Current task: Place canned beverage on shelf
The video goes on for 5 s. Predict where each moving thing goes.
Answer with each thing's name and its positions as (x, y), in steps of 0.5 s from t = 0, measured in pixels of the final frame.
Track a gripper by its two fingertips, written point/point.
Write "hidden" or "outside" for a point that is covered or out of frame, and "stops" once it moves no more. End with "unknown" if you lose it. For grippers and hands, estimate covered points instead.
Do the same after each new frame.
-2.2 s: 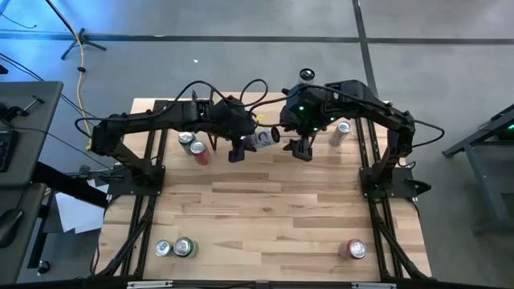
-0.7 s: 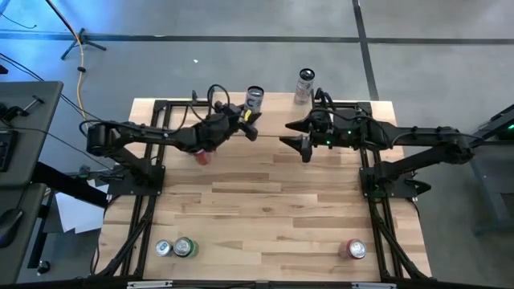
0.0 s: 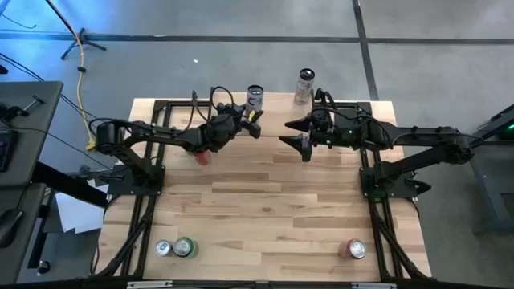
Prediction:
tall silver can with black lid: (254, 102) (255, 103) (252, 107) (250, 111) stops
robot's left gripper: (251, 105)/(258, 109) (251, 106)/(261, 112) (251, 106)/(261, 113) (251, 107)/(262, 114) (251, 108)/(264, 117) (243, 106)/(258, 118) (240, 113)/(249, 130) (237, 113)/(247, 130) (243, 107)/(247, 125) (254, 109)/(255, 125) (255, 113)/(255, 122)

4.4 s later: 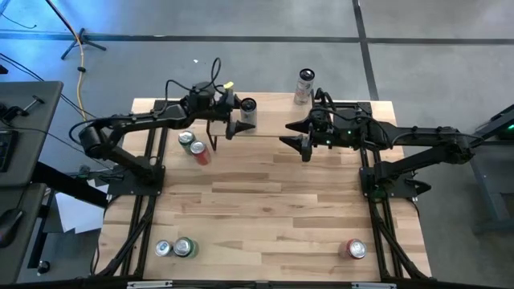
tall silver can with black lid: (248, 115) (249, 112) (245, 105) (243, 101) (244, 107) (246, 112) stops
robot's left gripper: (254, 109)/(255, 125) (255, 112)/(255, 123) (244, 93)/(250, 100) (243, 96)/(251, 102) (243, 102)/(252, 108) (245, 106)/(254, 114) (244, 105)/(255, 114) (242, 105)/(256, 118) (242, 110)/(253, 127) (236, 105)/(245, 122) (245, 107)/(246, 123)

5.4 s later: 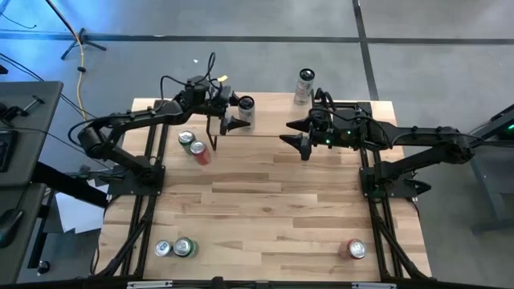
tall silver can with black lid: (247, 113) (247, 114) (245, 102) (246, 100) (246, 104) (244, 106) (244, 106) (244, 107) stops
robot's left gripper: (251, 106)/(250, 123) (252, 109)/(251, 121) (247, 97)/(249, 104) (249, 95)/(255, 101) (244, 100)/(252, 105) (242, 100)/(252, 106) (241, 101)/(252, 107) (241, 102)/(252, 108) (238, 98)/(253, 107) (231, 91)/(247, 104) (228, 99)/(236, 113)
robot's right gripper: (281, 136)/(286, 125) (280, 135)/(286, 125) (280, 135)/(286, 125) (279, 123)/(287, 113) (275, 118)/(284, 107) stops

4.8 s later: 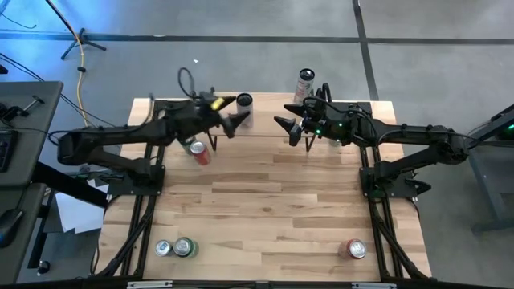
tall silver can with black lid: (245, 111) (245, 111) (245, 112) (245, 112) (246, 110) (248, 107) (255, 105) (262, 105) (268, 104) (272, 104) (275, 104)
robot's left gripper: (237, 99)/(248, 111) (222, 104)/(231, 117) (235, 118)/(236, 119) (240, 119)/(240, 119) (238, 114)/(238, 115) (237, 106)/(237, 106) (247, 107)/(247, 107) (254, 107)/(254, 107) (258, 107)/(258, 107) (264, 102)/(264, 102) (253, 94)/(253, 94)
robot's right gripper: (275, 117)/(283, 106) (275, 117)/(283, 106) (276, 112)/(285, 103) (271, 108)/(280, 103) (263, 104)/(264, 103) (261, 103)/(261, 103) (283, 94)/(283, 94) (304, 89)/(304, 89) (306, 90)/(306, 90) (305, 91)/(305, 91) (302, 93)/(302, 93)

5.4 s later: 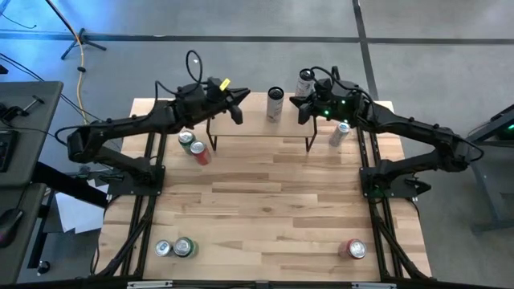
tall silver can with black lid: (275, 104) (275, 104) (275, 104) (274, 104) (272, 105) (273, 106) (281, 108) (288, 108) (294, 106) (301, 104) (304, 103)
robot's left gripper: (249, 90)/(249, 90) (251, 95)/(251, 95) (231, 90)/(231, 90) (226, 90)/(226, 90) stops
robot's right gripper: (290, 98)/(290, 98) (290, 96)/(290, 96) (285, 108)/(292, 100) (277, 103)/(286, 90) (267, 107)/(273, 93) (267, 103)/(272, 93) (277, 100)/(284, 92) (290, 98)/(302, 94) (302, 95)/(315, 94) stops

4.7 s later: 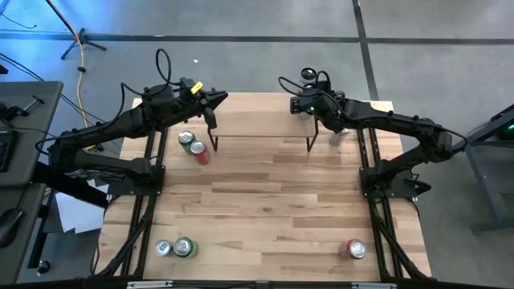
robot's right gripper: (300, 93)/(316, 91) (300, 94)/(315, 92) (304, 90)/(320, 88) (303, 78)/(319, 76) (316, 48)/(318, 47) (312, 59)/(312, 59) (309, 65)/(309, 65) (308, 67)/(308, 67) (308, 68)/(308, 68) (309, 66)/(309, 66) (304, 65)/(304, 65)

